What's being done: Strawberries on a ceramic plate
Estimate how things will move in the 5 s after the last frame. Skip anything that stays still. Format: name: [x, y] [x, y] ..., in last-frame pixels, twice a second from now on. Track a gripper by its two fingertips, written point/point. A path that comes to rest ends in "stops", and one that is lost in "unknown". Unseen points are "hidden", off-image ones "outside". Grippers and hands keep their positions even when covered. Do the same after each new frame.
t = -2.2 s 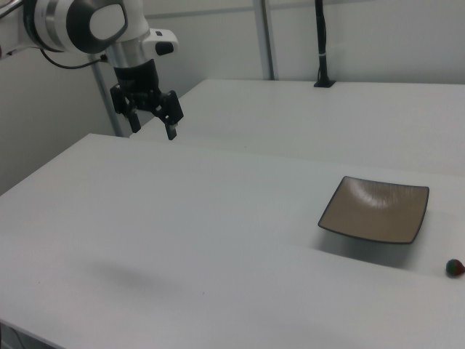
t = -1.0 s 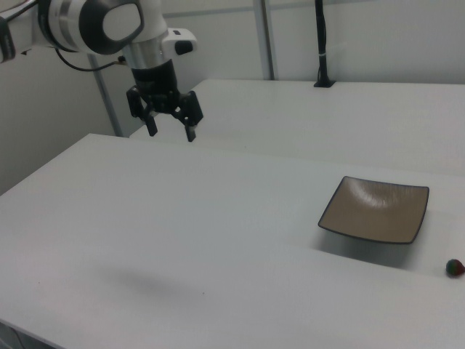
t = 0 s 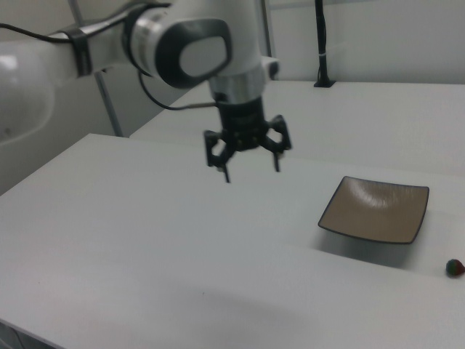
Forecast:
red strawberry: [455, 268] [455, 268] [455, 268] [455, 268] [455, 268] [455, 268] [455, 268] [455, 268] [458, 270] [461, 260] [460, 236]
gripper: [275, 170]/[230, 179] [344, 200]/[299, 213] [400, 235]/[355, 248] [437, 252]/[392, 265] [459, 258]/[418, 270] outside/[433, 270] outside/[438, 271] outside/[439, 266] [462, 260]/[450, 264] outside/[456, 268] outside/[463, 260]

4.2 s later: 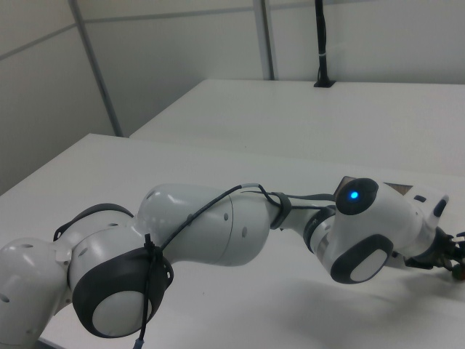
red strawberry: [461, 272] [460, 248] [460, 223] [460, 199] [425, 199] [390, 200] [383, 208] [380, 217] stops
gripper: outside/[454, 267] outside/[458, 266] outside outside/[453, 194] [423, 175]/[411, 176] [396, 193]/[386, 191] [382, 204]/[372, 201] [385, 208]/[363, 202] [384, 188]/[350, 180] [365, 178]/[329, 169] [301, 157]/[265, 144]

